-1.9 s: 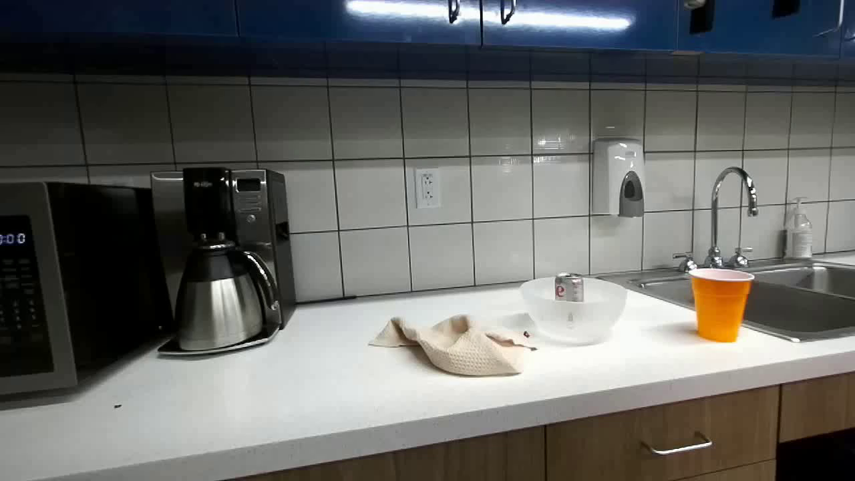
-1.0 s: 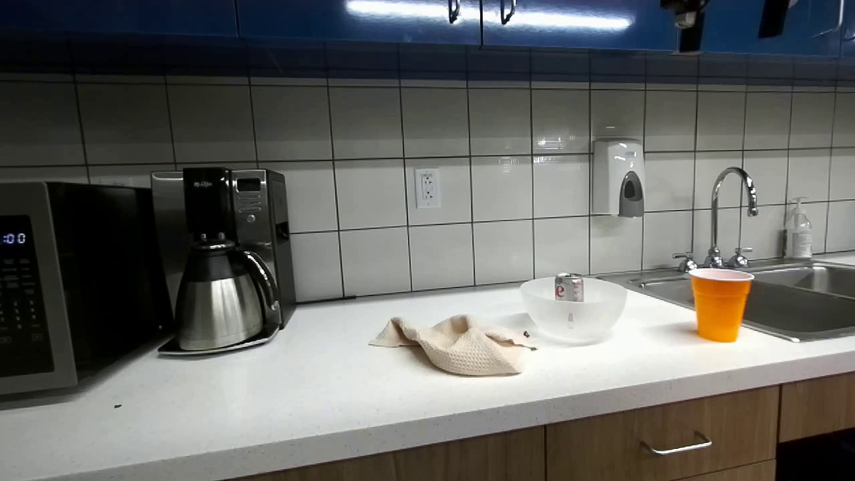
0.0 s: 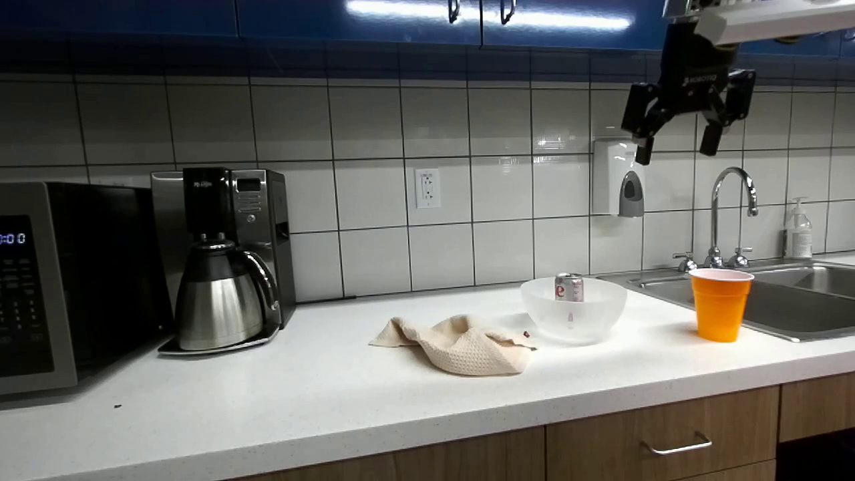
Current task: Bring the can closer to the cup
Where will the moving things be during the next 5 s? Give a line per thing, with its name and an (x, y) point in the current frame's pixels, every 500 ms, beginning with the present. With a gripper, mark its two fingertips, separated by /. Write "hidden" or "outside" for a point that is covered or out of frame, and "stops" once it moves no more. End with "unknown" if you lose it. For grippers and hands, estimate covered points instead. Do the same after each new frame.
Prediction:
silver soda can: (569, 302) (569, 302) (569, 302) (569, 302) (569, 302) (569, 302) (572, 301) (577, 299) (582, 293) (591, 269) (607, 245)
gripper: (703, 153)/(645, 163) (688, 192)/(635, 202) (672, 215)/(623, 225) (645, 231)/(600, 242) (614, 270)/(570, 279) (598, 286)/(556, 295) (598, 288)/(556, 297) (590, 291)/(561, 298) (595, 287)/(567, 294) (599, 260)/(571, 266) (621, 239)/(591, 246)

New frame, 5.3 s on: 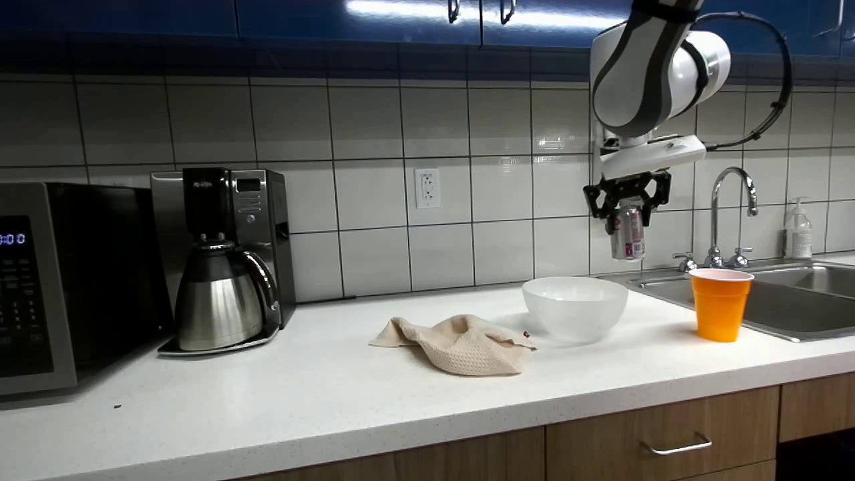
silver soda can: (627, 231) (657, 237) (687, 250) (710, 263) (720, 278) (727, 306) (719, 320) stops
gripper: (643, 225)/(611, 232) (671, 215)/(636, 223) (706, 233)/(668, 242) (729, 252)/(690, 263) (738, 265)/(698, 276) (748, 297)/(704, 305) (739, 315)/(696, 319) (744, 316)/(682, 321) (738, 296)/(676, 301) (745, 259)/(678, 264) (745, 229)/(673, 237)

